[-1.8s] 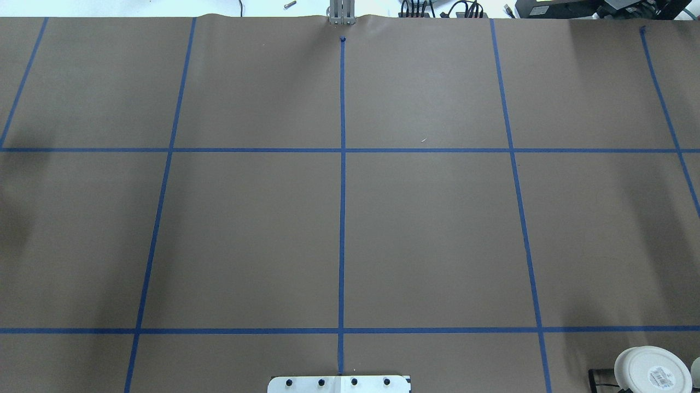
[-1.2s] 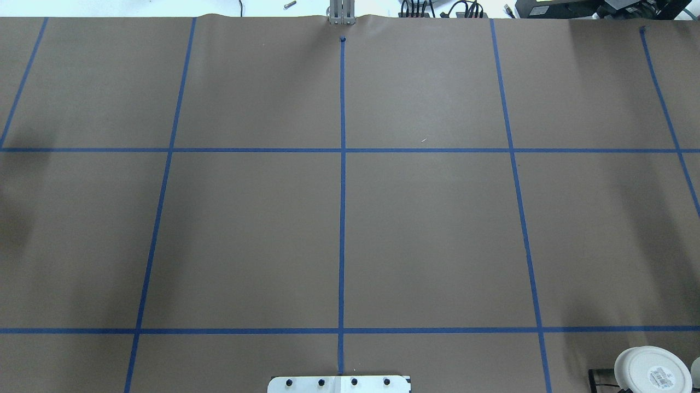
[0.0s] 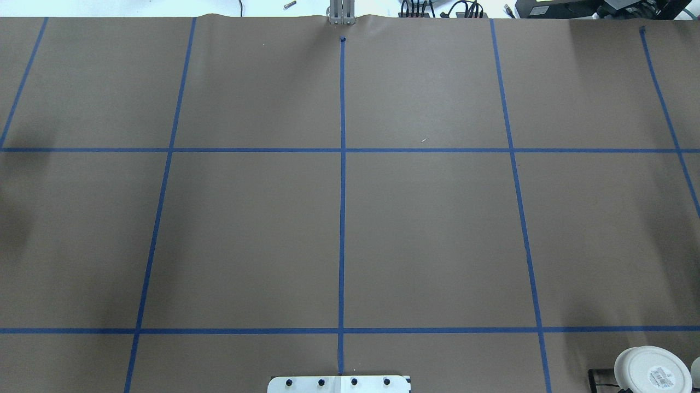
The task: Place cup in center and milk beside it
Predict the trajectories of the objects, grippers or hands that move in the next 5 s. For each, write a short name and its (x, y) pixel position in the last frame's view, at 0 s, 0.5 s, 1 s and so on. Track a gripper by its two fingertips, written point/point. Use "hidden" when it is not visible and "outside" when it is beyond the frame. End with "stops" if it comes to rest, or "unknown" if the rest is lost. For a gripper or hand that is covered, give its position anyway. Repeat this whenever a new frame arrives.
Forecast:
white mug: hidden hidden hidden hidden (641, 137) (514, 139) (384, 194) (342, 213) stops
robot's right gripper: outside outside outside outside (610, 117)/(611, 116) (449, 138)/(451, 137) (364, 189)/(366, 189) (322, 212)/(324, 212) (319, 219)/(322, 219) (301, 202)/(333, 199) (350, 110)/(396, 103)

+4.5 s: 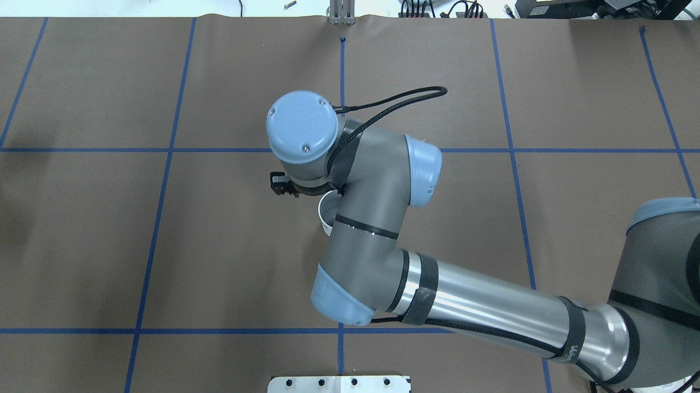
robot's left gripper: outside outside outside outside outside outside outside outside outside outside outside/(8, 144)
robot's right gripper: (301, 198)/(334, 195) (357, 104)/(403, 97) (532, 69)/(570, 54) outside outside outside outside outside stops

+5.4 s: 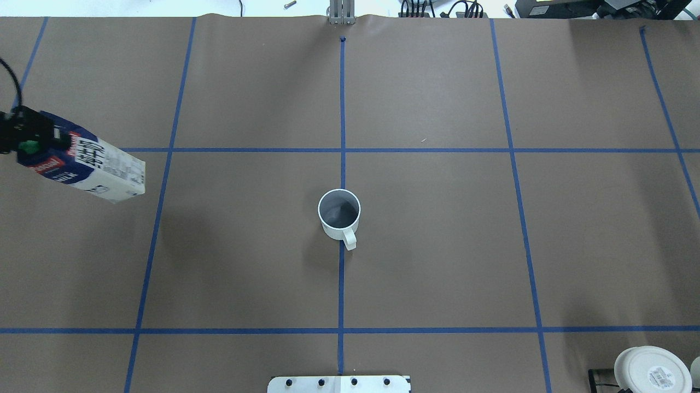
blue and white milk carton: (83, 159) (194, 177) (271, 194) (281, 206) (291, 210) stops
robot's left gripper: (90, 156)/(110, 148) (202, 159)/(227, 152) (254, 184)/(279, 180) (265, 199)/(289, 196) (272, 202)/(297, 200) (260, 201)/(308, 196) (224, 169)/(274, 163) (88, 121)/(136, 130) outside outside outside

